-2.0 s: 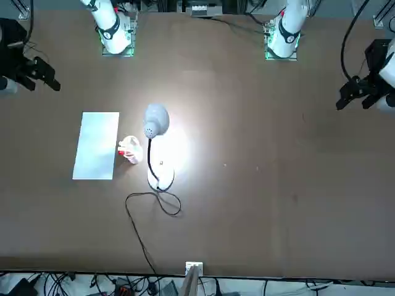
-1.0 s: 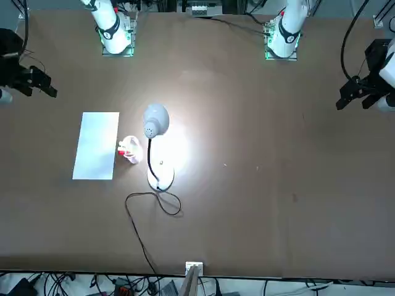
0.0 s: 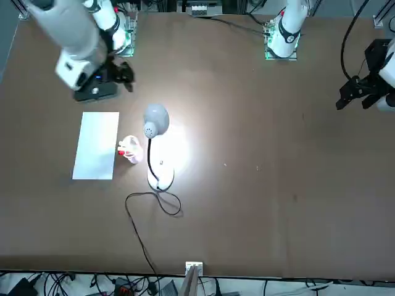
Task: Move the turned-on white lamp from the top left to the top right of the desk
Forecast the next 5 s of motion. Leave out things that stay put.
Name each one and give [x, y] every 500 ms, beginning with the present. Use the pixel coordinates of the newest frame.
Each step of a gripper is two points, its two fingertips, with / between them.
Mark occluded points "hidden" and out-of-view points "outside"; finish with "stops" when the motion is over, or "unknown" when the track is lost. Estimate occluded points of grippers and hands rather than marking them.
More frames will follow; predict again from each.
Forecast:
white gooseneck desk lamp: [159, 149] [159, 149] [159, 149] [159, 149] [159, 149] [159, 149] [116, 157] [73, 165] [40, 172] [36, 173] [32, 174]
left gripper: [131, 91]/[109, 95] [163, 107]/[141, 107] [160, 121]/[139, 120] [162, 129]/[141, 127] [162, 134]/[142, 132] [161, 136]/[143, 134] [107, 151]/[96, 143] [54, 166]/[49, 151] [13, 178]/[13, 158] [10, 182]/[10, 163] [7, 186]/[8, 167]

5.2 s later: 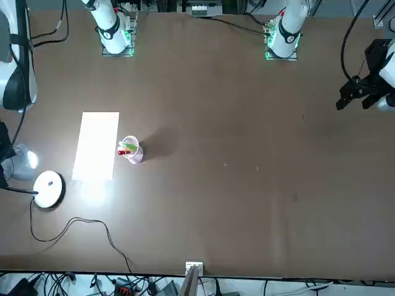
white gooseneck desk lamp: [30, 175] [33, 179] [35, 180] [35, 178] [36, 178] [39, 178] [41, 177] stops
left gripper: [5, 187]/[6, 169] [11, 189]/[11, 171] [14, 188]/[14, 171] [14, 187]/[14, 169] [14, 187]/[15, 170] [17, 186]/[18, 169] [19, 186]/[20, 166] [20, 186]/[21, 163] [10, 184]/[13, 158] [3, 175]/[8, 145] [0, 163]/[9, 142]

